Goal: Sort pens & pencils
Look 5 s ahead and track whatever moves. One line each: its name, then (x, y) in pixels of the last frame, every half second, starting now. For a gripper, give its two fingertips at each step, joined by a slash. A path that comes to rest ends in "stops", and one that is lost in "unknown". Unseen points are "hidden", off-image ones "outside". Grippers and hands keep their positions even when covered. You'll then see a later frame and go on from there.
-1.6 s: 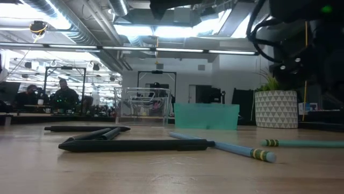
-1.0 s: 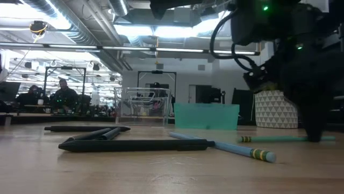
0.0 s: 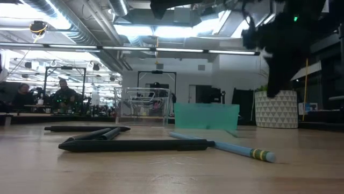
green pencil: (231, 133) (225, 133) (222, 133) (222, 133) (224, 134) (226, 135) (226, 135) (226, 135) (225, 135) (225, 135) (230, 135)
robot's left gripper: outside outside outside (202, 3)/outside (202, 3)/outside (202, 3)/outside (202, 3)/outside (184, 30)/(182, 19) (179, 33)/(176, 22) stops
robot's right gripper: (271, 102)/(271, 102) (236, 95)/(236, 95) (222, 114)/(222, 114) (211, 127)/(211, 127) (216, 130)/(216, 130) (215, 126)/(215, 126) (208, 125)/(208, 125) (214, 103)/(214, 103) (213, 125)/(213, 125) (223, 134)/(223, 134) (233, 137)/(233, 137)

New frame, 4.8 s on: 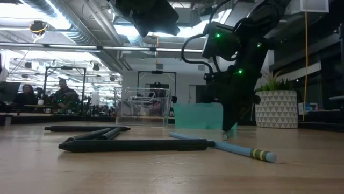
green pencil: (227, 135) (234, 135) (241, 135) (247, 135) (247, 135) (247, 135) (247, 135) (247, 135) (247, 135) (247, 135) (243, 129)
robot's left gripper: (179, 33)/(177, 21) (179, 33)/(177, 22) (179, 33)/(177, 22) (180, 32)/(178, 20) (181, 33)/(179, 22) (185, 31)/(187, 22) (192, 23)/(194, 13) (195, 22)/(198, 11) stops
robot's right gripper: (228, 135)/(228, 135) (238, 137)/(238, 137) (253, 136)/(253, 136) (250, 110)/(250, 110) (268, 108)/(268, 108) (271, 96)/(271, 97) (269, 97)/(269, 97) (270, 106)/(270, 106) (261, 117)/(261, 117) (258, 123)/(258, 123) (256, 131)/(256, 131)

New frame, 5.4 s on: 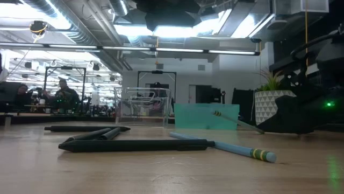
green pencil: (238, 122) (238, 122) (238, 122) (237, 122) (236, 122) (234, 128) (234, 134) stops
robot's left gripper: (195, 21)/(199, 11) (200, 48)/(208, 35) (215, 103)/(227, 99) (219, 106)/(231, 101) (219, 118)/(234, 114) (218, 123)/(232, 120) (218, 117)/(230, 114) (219, 115)/(231, 111) stops
robot's right gripper: (256, 133)/(256, 133) (257, 134)/(257, 134) (257, 135)/(257, 135) (258, 135)/(258, 135) (258, 135)/(258, 135) (258, 135)/(258, 135) (261, 126)/(261, 126) (255, 124)/(255, 124) (252, 129)/(252, 129) (254, 135)/(254, 135) (255, 124)/(255, 124)

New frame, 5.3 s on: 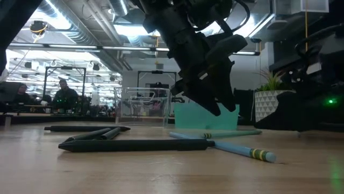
green pencil: (232, 134) (232, 125) (229, 129) (229, 127) (230, 124) (230, 122) (232, 114) (220, 99) (208, 67) (205, 83) (204, 93)
robot's left gripper: (220, 114)/(232, 110) (220, 114)/(232, 110) (221, 115)/(234, 110) (214, 124)/(226, 122) (209, 137)/(220, 136) (210, 136)/(210, 136) (205, 120)/(205, 120) (197, 111)/(197, 111) (190, 69)/(190, 69) (191, 81)/(192, 81) (196, 99)/(197, 98)
robot's right gripper: (254, 130)/(254, 130) (253, 133)/(253, 133) (253, 136)/(253, 136) (253, 136)/(253, 136) (253, 136)/(253, 136) (254, 137)/(254, 137) (248, 115)/(251, 115) (254, 26)/(259, 31) (263, 7)/(267, 14) (264, 11)/(268, 17) (264, 11)/(268, 18)

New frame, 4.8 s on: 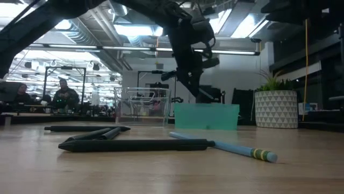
light blue pencil: (222, 146) (222, 146) (222, 146) (222, 146) (222, 146) (222, 146) (222, 146) (222, 146) (227, 144) (211, 137) (220, 134)
robot's left gripper: (197, 95)/(198, 95) (196, 98)/(202, 96) (203, 53)/(209, 47) (171, 43)/(173, 39) (166, 31)/(165, 26) (148, 26)/(145, 18) (146, 35)/(145, 28) (147, 33)/(147, 26) (149, 30)/(149, 23) (149, 30)/(149, 23) (147, 26)/(146, 18)
robot's right gripper: (264, 11)/(268, 17) (264, 11)/(268, 18) (264, 12)/(268, 18) (256, 9)/(259, 15) (255, 13)/(254, 24) (231, 39)/(230, 49) (179, 94)/(185, 98) (178, 141)/(186, 140) (191, 160)/(192, 154) (189, 152)/(189, 152) (195, 135)/(195, 135)

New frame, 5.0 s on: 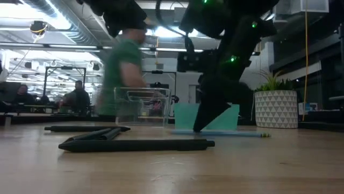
light blue pencil: (220, 134) (230, 131) (229, 131) (229, 130) (229, 131) (228, 131) (229, 131) (231, 132) (235, 135) (235, 137) (230, 139)
robot's left gripper: (147, 26)/(146, 18) (148, 25)/(147, 16) (163, 10)/(163, 2) (187, 34)/(190, 28) stops
robot's right gripper: (195, 135)/(195, 135) (219, 98)/(219, 98) (266, 79)/(266, 79) (267, 98)/(267, 99) (264, 126)/(261, 124) (264, 142)/(261, 139) (267, 144)/(267, 144) (265, 134)/(265, 134) (265, 121)/(264, 121) (289, 120)/(288, 120) (287, 138)/(265, 139)

